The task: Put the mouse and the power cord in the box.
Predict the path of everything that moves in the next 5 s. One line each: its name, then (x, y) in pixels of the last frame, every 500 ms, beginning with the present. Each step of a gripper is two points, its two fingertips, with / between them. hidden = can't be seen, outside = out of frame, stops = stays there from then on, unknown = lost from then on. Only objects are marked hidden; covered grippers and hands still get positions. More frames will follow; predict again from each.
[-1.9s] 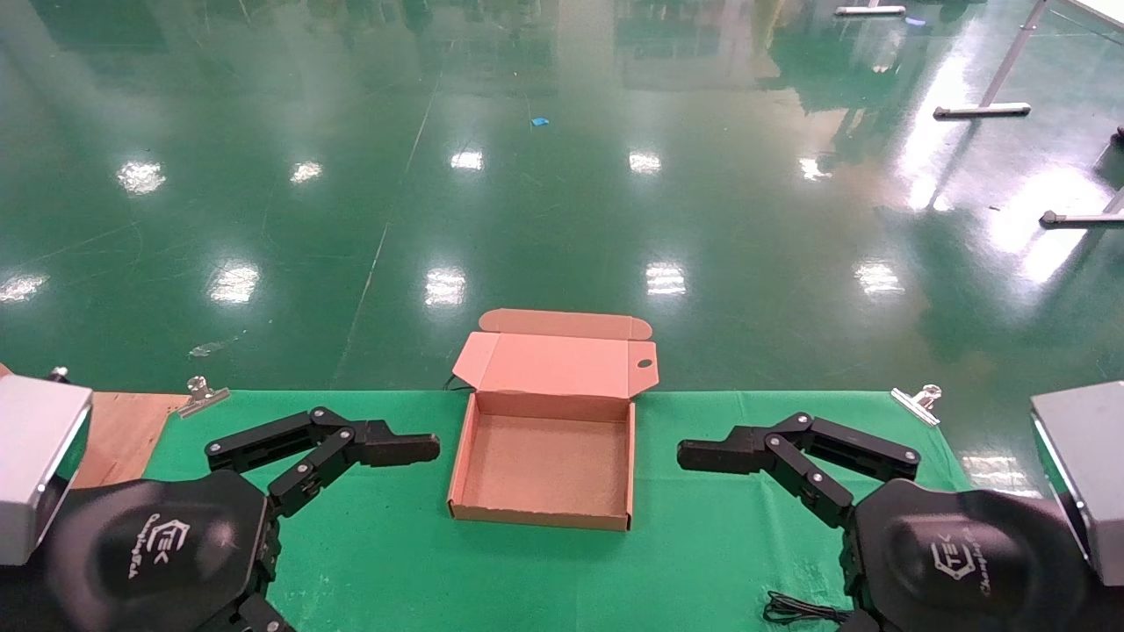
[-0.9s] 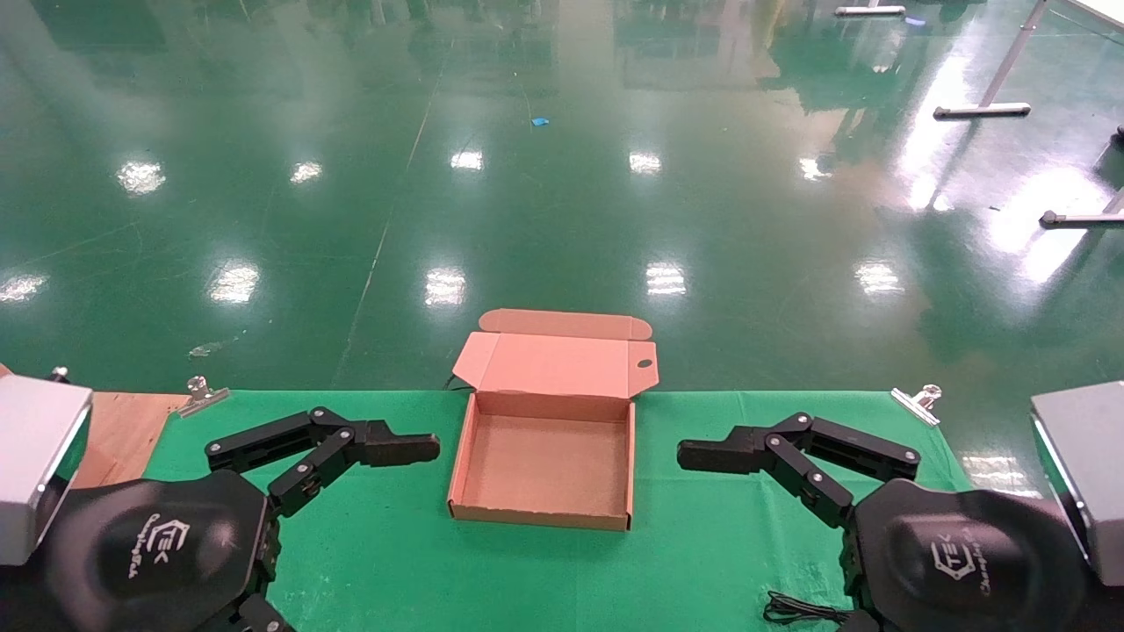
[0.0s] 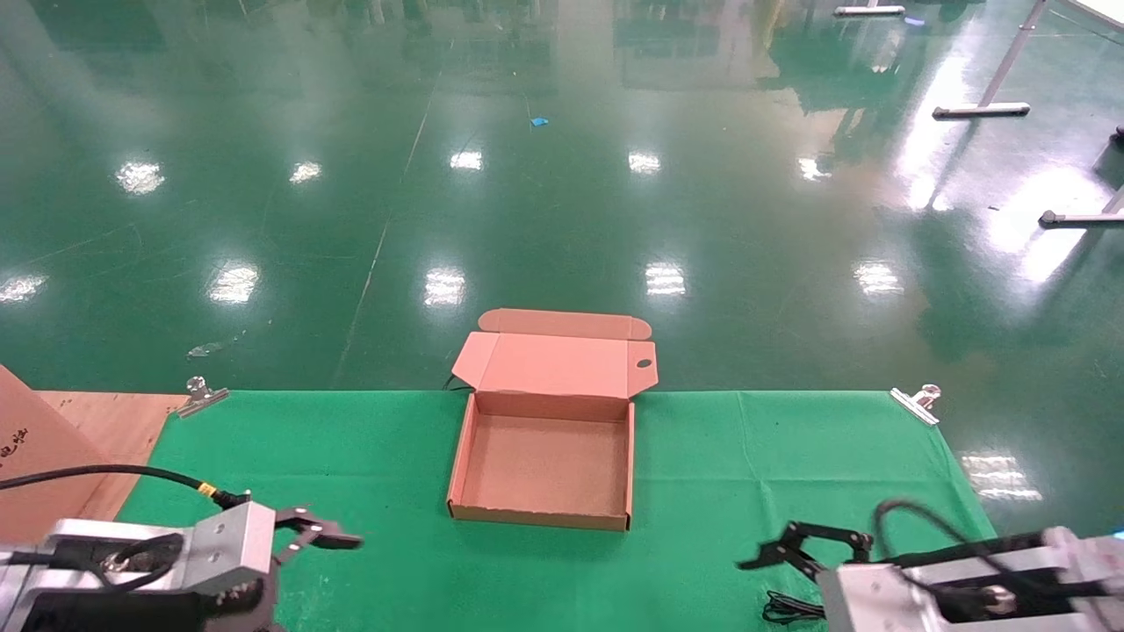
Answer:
black wired mouse: (811, 614) (811, 614) (811, 614) (811, 614) (811, 614) (811, 614) (839, 573) (773, 477) (667, 396) (643, 406) (646, 437)
bundled black power cord: hidden hidden hidden hidden hidden (348, 630) (334, 561) (350, 451) (427, 376) (469, 369) (515, 334)
robot's left gripper: outside/(354, 544) outside/(274, 595) outside/(277, 608) outside/(278, 603) outside/(282, 618) outside (279, 599)/(284, 583) (318, 454)/(323, 439) (389, 381)/(394, 365) (437, 356)/(440, 341) (519, 359)/(520, 347)
robot's right gripper: outside/(755, 605) outside/(812, 592) outside/(804, 582) outside/(814, 583) outside/(822, 590) (843, 630)/(831, 607) (835, 572)/(832, 565) (798, 438)/(796, 433) (693, 346)/(692, 341) (668, 356)/(666, 351) (693, 396)/(691, 391)

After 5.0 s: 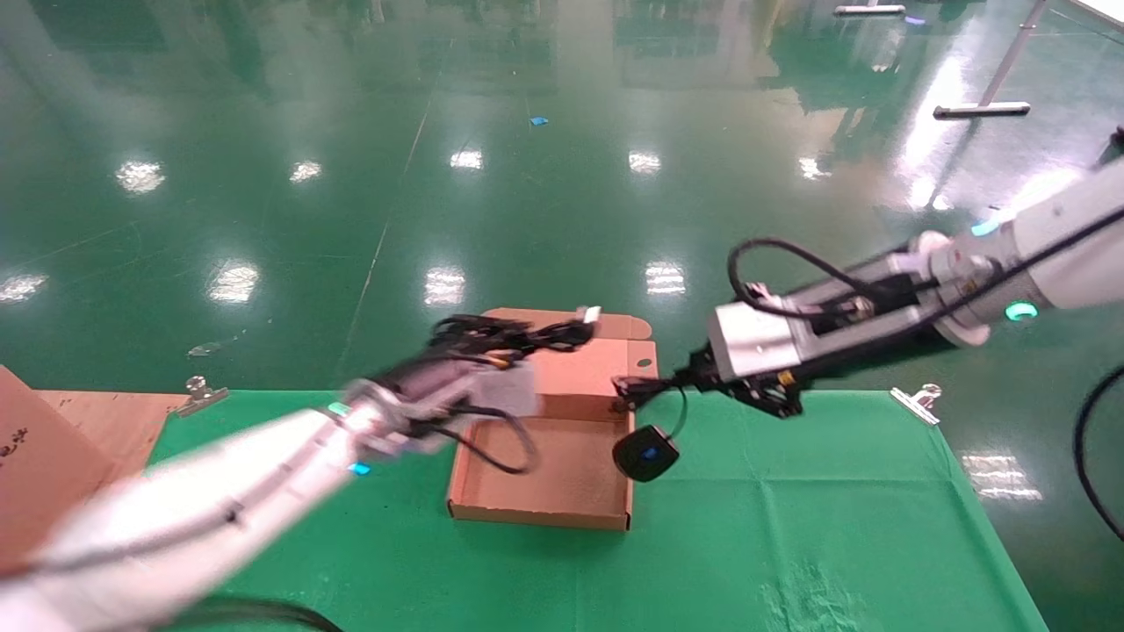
black wired mouse: (646, 437) (706, 467) (670, 476) (653, 461) (614, 452) (539, 458) (529, 462) (534, 463) (534, 463) (536, 474) (539, 474)
bundled black power cord: (515, 334) (530, 413) (534, 415) (543, 418) stops
robot's left gripper: (519, 359)/(520, 347) (540, 416)/(542, 405) (540, 423)/(542, 409) (541, 427)/(540, 394) (501, 397)/(486, 339) (399, 379)/(371, 312) (360, 396)/(331, 331) (360, 402)/(332, 338) (361, 401)/(333, 338) (375, 390)/(342, 324) (399, 385)/(362, 309)
robot's right gripper: (693, 396)/(691, 391) (712, 426)/(711, 421) (705, 434)/(703, 429) (680, 425)/(679, 420) (613, 393)/(611, 388) (541, 408)/(540, 404) (540, 423)/(539, 419) (566, 429)/(565, 425) (568, 432)/(565, 419) (561, 475)/(558, 436) (546, 526)/(558, 456)

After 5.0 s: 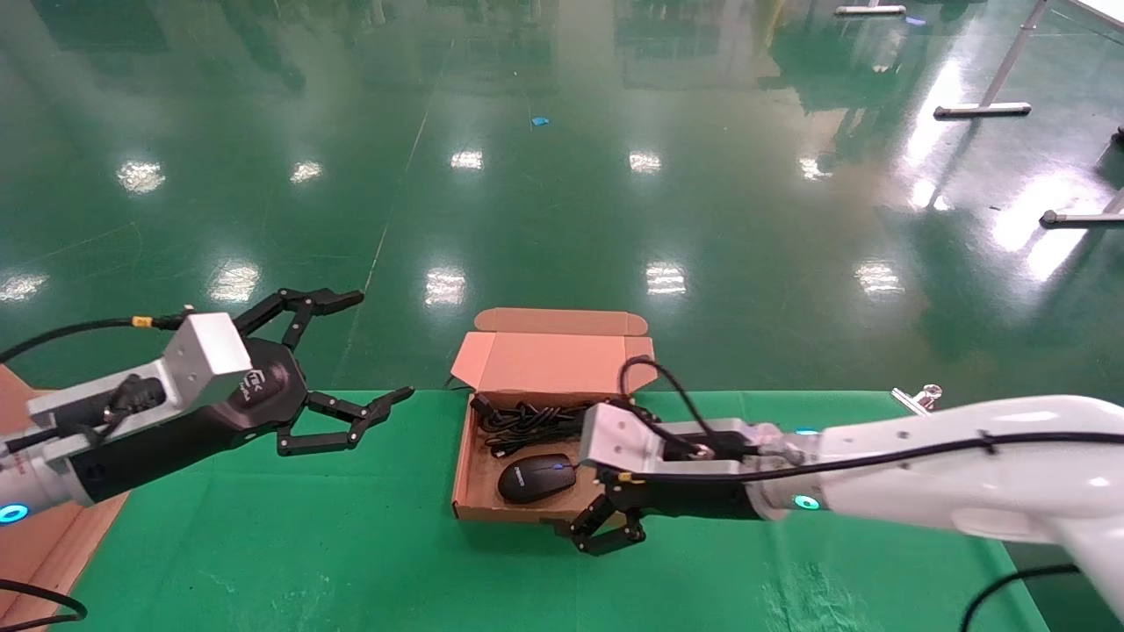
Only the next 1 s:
robot's left gripper: (399, 385)/(362, 309) (418, 418)/(386, 325) (424, 526)/(410, 399)
robot's right gripper: (546, 526)/(558, 456) (561, 543)/(583, 455) (625, 587)/(641, 466)

